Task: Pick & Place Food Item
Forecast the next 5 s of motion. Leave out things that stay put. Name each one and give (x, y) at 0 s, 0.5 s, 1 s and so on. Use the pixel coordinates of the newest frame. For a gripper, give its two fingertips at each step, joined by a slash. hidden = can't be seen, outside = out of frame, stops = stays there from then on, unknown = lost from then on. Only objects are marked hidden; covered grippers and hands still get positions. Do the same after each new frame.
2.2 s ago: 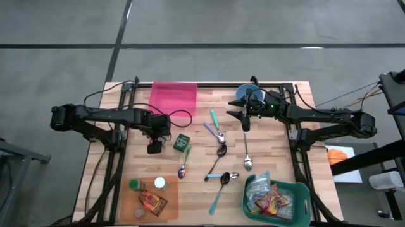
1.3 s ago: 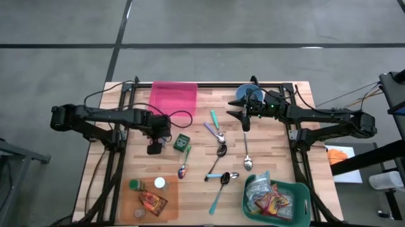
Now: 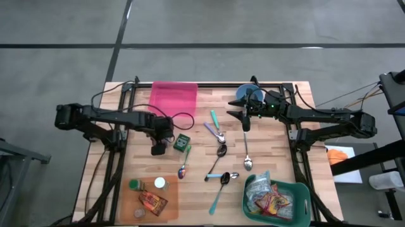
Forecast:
robot's left gripper: (165, 135)/(164, 147) (166, 134)/(167, 146) (168, 130)/(173, 141) (167, 131)/(174, 139) (167, 131)/(174, 140) (160, 134)/(168, 142) (158, 133)/(167, 141) (158, 133)/(168, 141) (157, 134)/(167, 143) (158, 136)/(167, 146) (159, 136)/(167, 146)

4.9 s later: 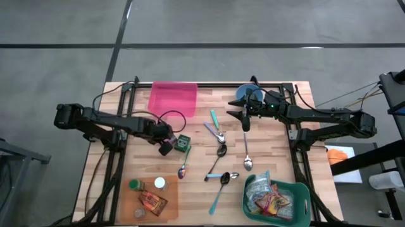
pink box: (169, 140) (168, 139) (166, 139) (167, 139) (168, 139) (168, 139) (165, 136) (155, 145) (144, 162) (142, 176) (146, 191)
robot's left gripper: (159, 136)/(168, 146) (160, 135)/(169, 145) (159, 136)/(169, 146) (161, 137)/(170, 147) (163, 137)/(170, 146) (163, 138)/(170, 147) (158, 136)/(166, 145) (150, 140)/(160, 147) (138, 164)/(149, 168) (135, 179)/(149, 181) (139, 196)/(154, 197)

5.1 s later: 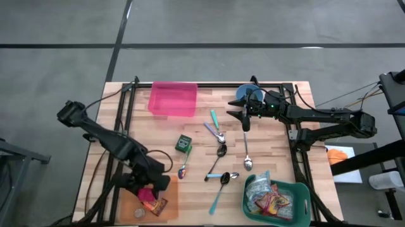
pink box: (147, 194) (151, 201) (152, 207) (154, 209) (156, 209) (158, 209) (161, 210) stops
robot's left gripper: (141, 197)/(156, 199) (142, 205)/(157, 206) (147, 211)/(161, 211) (149, 212)/(163, 211) (150, 214)/(164, 212) (149, 213)/(164, 211) (148, 213)/(165, 210) (145, 211)/(163, 208) (146, 197)/(163, 197) (158, 158)/(171, 166) (164, 140)/(176, 154)

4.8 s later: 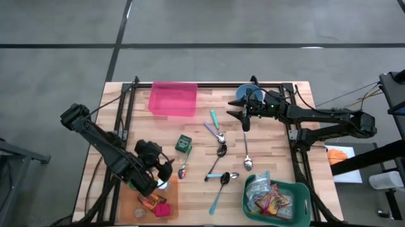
robot's left gripper: (163, 147)/(174, 159) (165, 126)/(178, 139) (166, 116)/(179, 127) (176, 117)/(188, 129) (182, 126)/(192, 137) (179, 136)/(189, 144) (182, 141)/(193, 150) (176, 140)/(186, 149) (175, 140)/(185, 149) (174, 140)/(185, 149) (175, 141)/(183, 147)

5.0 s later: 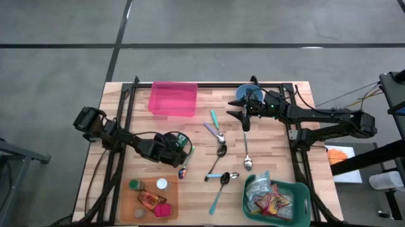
dark green box: (180, 142) (179, 141) (170, 136) (160, 148) (143, 175) (133, 196) (133, 203) (134, 195) (137, 189) (142, 179) (144, 178)
robot's left gripper: (175, 141)/(183, 147) (174, 140)/(182, 146) (164, 137)/(172, 143) (152, 149)/(161, 154) (135, 178)/(147, 179) (125, 202)/(139, 201) (126, 209)/(139, 205) (128, 200)/(141, 195) (129, 193)/(142, 189) (135, 182)/(147, 179) (137, 180)/(150, 178)

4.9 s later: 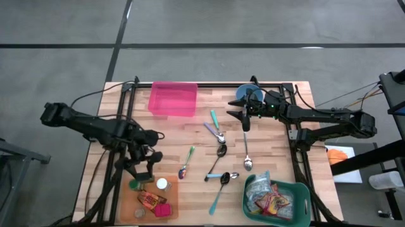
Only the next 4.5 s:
robot's left gripper: (137, 179)/(150, 178) (138, 182)/(150, 180) (139, 182)/(151, 179) (139, 182)/(151, 179) (138, 182)/(153, 179) (139, 181)/(155, 178) (143, 157)/(157, 156) (165, 123)/(173, 133) (173, 114)/(178, 128) (163, 113)/(167, 128)

